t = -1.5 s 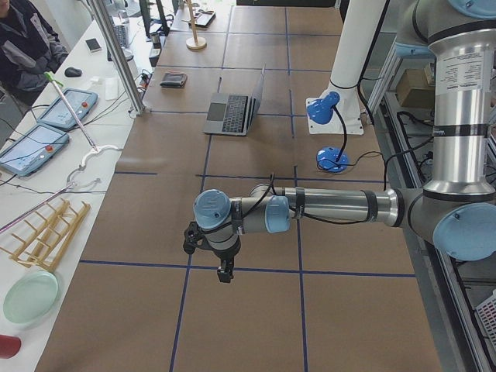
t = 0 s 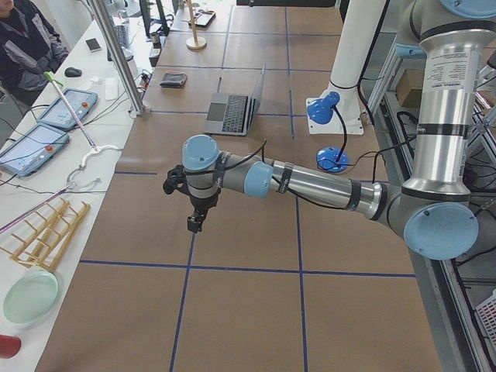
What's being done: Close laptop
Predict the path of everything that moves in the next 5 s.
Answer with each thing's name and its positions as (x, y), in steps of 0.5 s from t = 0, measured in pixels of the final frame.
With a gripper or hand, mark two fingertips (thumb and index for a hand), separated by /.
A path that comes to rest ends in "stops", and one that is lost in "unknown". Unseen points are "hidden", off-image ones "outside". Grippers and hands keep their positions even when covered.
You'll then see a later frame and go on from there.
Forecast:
left gripper: (193, 232)/(196, 229) (212, 199)/(215, 196) (232, 167)/(233, 163) (251, 134)/(252, 131) (261, 116)/(262, 113) (262, 110)/(263, 107) (261, 107)/(262, 104) (257, 106)/(258, 103) (252, 105)/(253, 102) (245, 106)/(246, 103) (236, 110)/(237, 107)
right gripper: outside outside outside (279, 58)/(280, 56) (281, 67)/(282, 65) (278, 70)/(279, 68) (273, 72)/(275, 70) (266, 71)/(267, 69) (258, 70)/(259, 67) (250, 70)/(251, 67) (241, 72)/(242, 70)

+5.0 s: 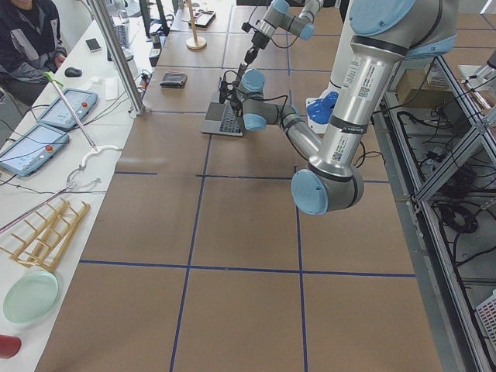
left gripper: (236, 110)/(236, 107) (228, 117)/(228, 114) (220, 123)/(221, 120) (218, 126)/(219, 123) (216, 130)/(216, 126) (214, 156)/(215, 153) (208, 193)/(209, 189) (202, 229)/(204, 225) (208, 259)/(210, 255) (222, 275)/(224, 271) (226, 277)/(228, 273)
right gripper: (240, 72)/(242, 70) (235, 75)/(236, 73) (229, 78)/(231, 76) (229, 82)/(231, 80) (229, 86)/(230, 84) (233, 74)/(235, 72) (238, 52)/(240, 49) (244, 29)/(245, 27) (251, 13)/(251, 11) (257, 8)/(257, 5) (257, 8)/(258, 5)
person's hand: (63, 57)/(60, 65) (63, 57)/(60, 65) (63, 57)/(60, 65) (63, 57)/(60, 65) (63, 57)/(60, 65) (63, 58)/(60, 65) (62, 59)/(59, 66) (62, 60)/(58, 68) (62, 61)/(58, 68) (60, 62)/(57, 69) (55, 66)/(53, 72)

